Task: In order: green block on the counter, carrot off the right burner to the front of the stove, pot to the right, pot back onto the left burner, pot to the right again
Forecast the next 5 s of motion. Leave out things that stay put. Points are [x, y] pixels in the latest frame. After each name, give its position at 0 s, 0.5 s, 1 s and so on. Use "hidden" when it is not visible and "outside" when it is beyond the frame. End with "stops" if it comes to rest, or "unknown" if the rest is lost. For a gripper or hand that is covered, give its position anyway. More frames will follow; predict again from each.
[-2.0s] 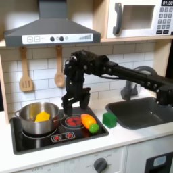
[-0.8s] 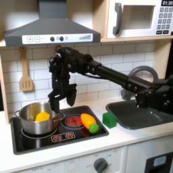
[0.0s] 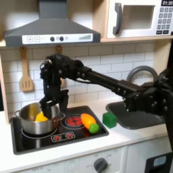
gripper: [54, 112] [52, 112] [51, 113] [48, 113] [46, 113] [44, 111] [42, 111] [39, 112] [39, 117] [41, 120] [43, 121]

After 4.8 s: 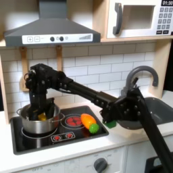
steel pot: [40, 118] [41, 118] [47, 117] [55, 116] [62, 115] [66, 115] [67, 115] stops
yellow block: [42, 118] [40, 116] [45, 116] [52, 115] [59, 114] [62, 113] [64, 113] stops
gripper: [41, 120] [47, 120] [53, 119] [59, 117] [66, 116] [73, 115] [73, 113] [68, 106] [64, 101] [60, 102] [57, 111]

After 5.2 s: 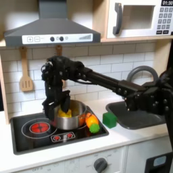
steel pot: [68, 115] [68, 115] [68, 115] [68, 115] [68, 115] [68, 115] [70, 116] [70, 116] [66, 116] [61, 118] [54, 119]
yellow block: [65, 113] [65, 113] [65, 113] [65, 113] [65, 113] [66, 113] [69, 114] [70, 114] [65, 114] [60, 115] [53, 117]
gripper: [57, 113] [56, 115] [56, 118] [57, 120] [56, 120] [56, 121] [56, 121] [56, 121] [50, 120] [47, 122] [39, 123]

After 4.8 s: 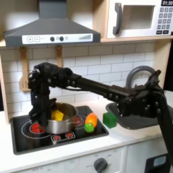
steel pot: [58, 118] [47, 120] [41, 121] [38, 123] [36, 124] stops
yellow block: [57, 116] [46, 118] [41, 119] [37, 121] [36, 121] [35, 122] stops
gripper: [43, 123] [32, 125] [26, 128] [23, 130] [22, 131] [22, 131] [21, 128] [22, 126] [24, 117] [27, 114] [39, 109]

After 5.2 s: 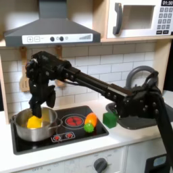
steel pot: [36, 124] [36, 124] [36, 124] [36, 124] [36, 124] [36, 124] [36, 124] [36, 124] [33, 125] stops
yellow block: [34, 122] [34, 122] [34, 122] [34, 122] [34, 122] [34, 122] [34, 122] [34, 122] [32, 123] stops
gripper: [43, 109] [47, 107] [47, 109] [48, 109] [52, 108] [52, 114] [53, 120] stops

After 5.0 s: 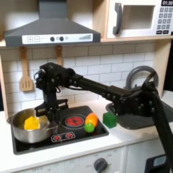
steel pot: [33, 125] [45, 122] [55, 119] [64, 117] [71, 115] stops
yellow block: [32, 124] [43, 120] [53, 118] [63, 115] [69, 114] stops
orange toy carrot: [91, 122] [91, 122] [92, 122] [93, 122] [94, 122] [96, 123] [96, 123] [95, 123] stops
gripper: [54, 120] [64, 116] [75, 114] [86, 112] [89, 112] [90, 112] [90, 112] [90, 112] [90, 105] [86, 102] [80, 99]

